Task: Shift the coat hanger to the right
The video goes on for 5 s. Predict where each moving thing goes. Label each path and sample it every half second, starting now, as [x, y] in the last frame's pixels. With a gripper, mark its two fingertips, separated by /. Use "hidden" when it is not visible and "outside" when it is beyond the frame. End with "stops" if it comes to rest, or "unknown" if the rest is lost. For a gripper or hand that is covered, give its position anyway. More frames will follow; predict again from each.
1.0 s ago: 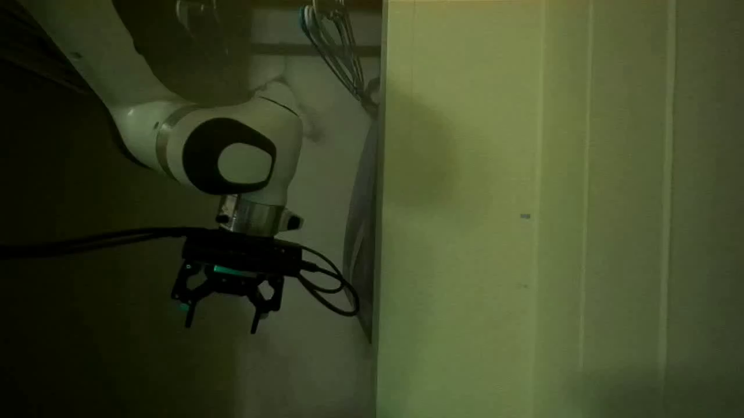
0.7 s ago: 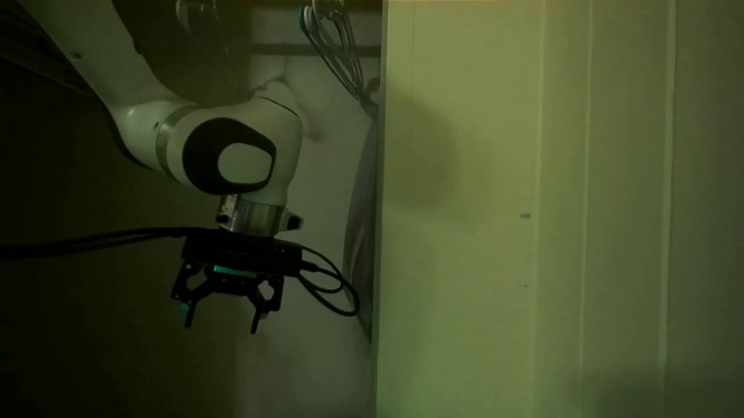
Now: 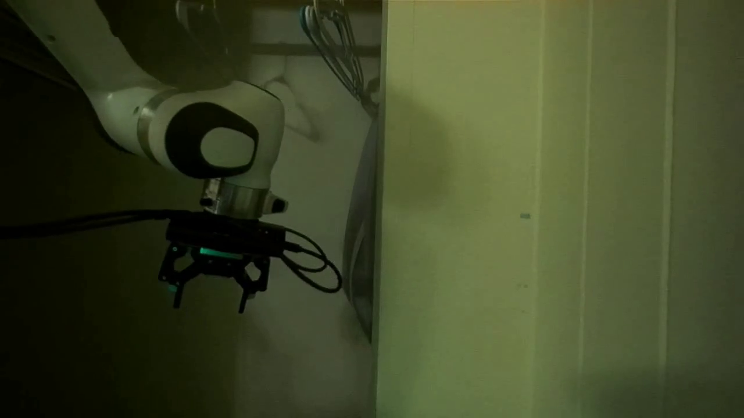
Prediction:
white plastic coat hanger: [212, 37] [212, 37] [212, 37] [212, 37] [212, 37] [212, 37] [212, 37] [213, 34] [216, 20] [222, 25] [242, 42]
gripper: [243, 313]/[184, 309] [224, 220]/[168, 216] [202, 126]/[145, 123] [186, 72]/[128, 69] [192, 57]/[137, 53] [197, 10]/[150, 3] [209, 22]/[177, 19] [199, 12]/[193, 11] outside outside [213, 12]/[209, 13]

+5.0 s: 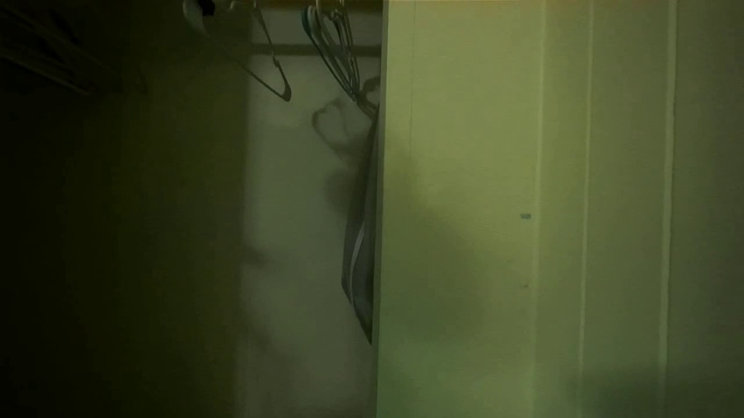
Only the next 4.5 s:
white plastic coat hanger: [242, 42] [247, 56] [249, 29] [264, 16] [282, 22] [292, 36] stops
gripper: [213, 12]/[209, 13] [215, 35]/[211, 35] [216, 8]/[213, 8] outside outside/[253, 1] [270, 17]/[267, 18] outside/[244, 3] outside [198, 2]/[146, 17] [223, 130]/[163, 137]

